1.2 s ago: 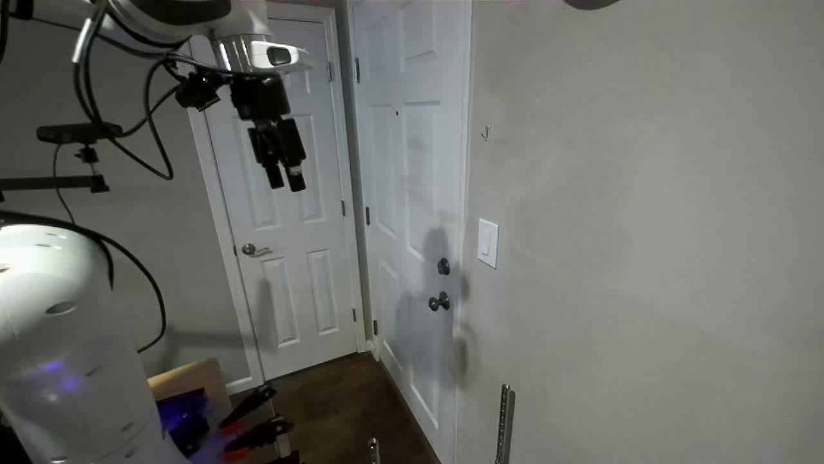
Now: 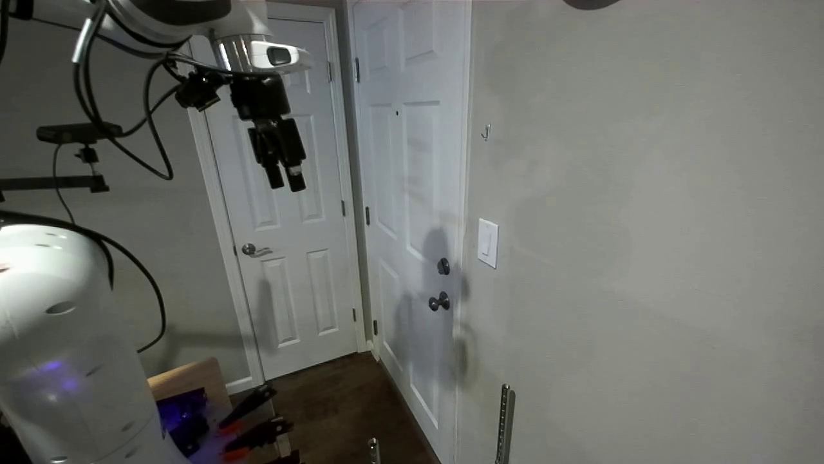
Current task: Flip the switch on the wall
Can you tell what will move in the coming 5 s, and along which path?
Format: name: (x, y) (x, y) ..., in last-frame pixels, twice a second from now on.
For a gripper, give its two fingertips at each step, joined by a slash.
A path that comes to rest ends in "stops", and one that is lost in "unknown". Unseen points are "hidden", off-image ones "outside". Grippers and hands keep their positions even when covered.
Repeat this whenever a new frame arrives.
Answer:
gripper: (298, 190)/(280, 188) (298, 190)/(280, 188) (319, 199)/(299, 196) (392, 219)/(366, 220) (412, 220)/(385, 222) (412, 220)/(385, 222) (422, 225)/(395, 224) (445, 227)/(422, 222) (449, 236)/(436, 230) (451, 242)/(448, 240) (454, 247)/(453, 247)

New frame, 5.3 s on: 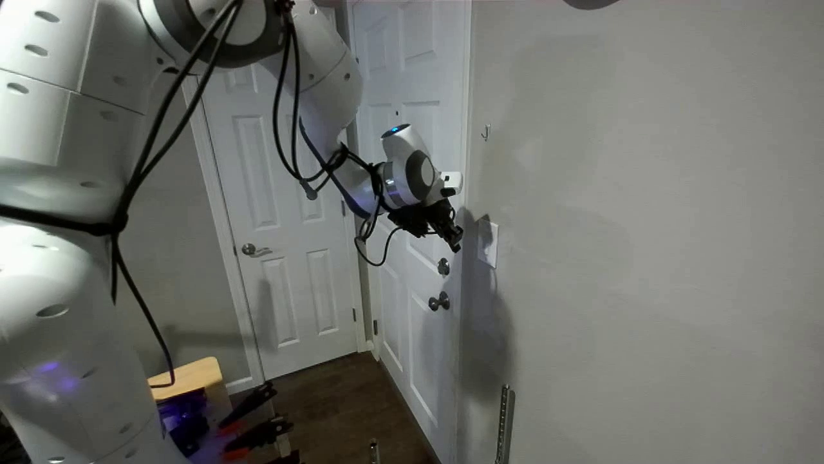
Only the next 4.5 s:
gripper: (457, 250)/(457, 250) (467, 251)/(467, 251) (469, 254)/(469, 254) (480, 251)/(479, 251) (483, 248)/(483, 248) (482, 249)/(481, 249) (472, 251)/(472, 251) (473, 257)/(473, 257) (479, 253)/(479, 253) (481, 252)/(480, 252)

